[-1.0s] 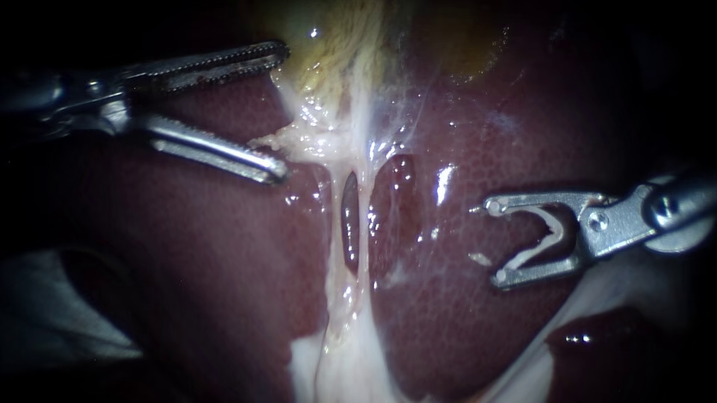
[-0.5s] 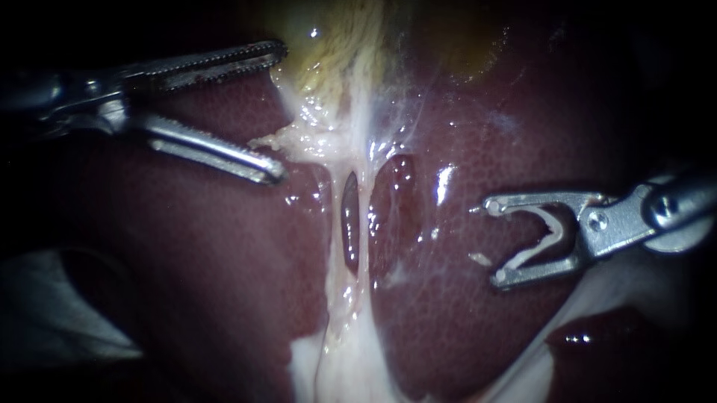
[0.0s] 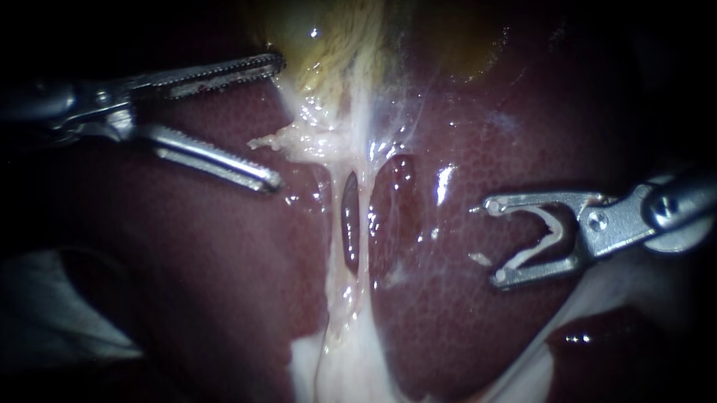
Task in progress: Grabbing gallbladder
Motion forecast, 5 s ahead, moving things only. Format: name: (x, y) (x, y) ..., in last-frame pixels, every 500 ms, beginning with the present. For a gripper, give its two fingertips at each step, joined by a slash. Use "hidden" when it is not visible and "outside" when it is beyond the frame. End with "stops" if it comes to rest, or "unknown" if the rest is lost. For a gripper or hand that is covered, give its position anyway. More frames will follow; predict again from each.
left gripper: (281, 63)/(279, 184) (279, 86)/(277, 198) (274, 102)/(270, 206) (285, 111)/(283, 200) (292, 129)/(295, 190) (299, 141)/(304, 182) (300, 154)/(305, 174) (300, 156)/(303, 166) (298, 149)/(301, 158) (282, 141)/(283, 150) (256, 120)/(257, 130)

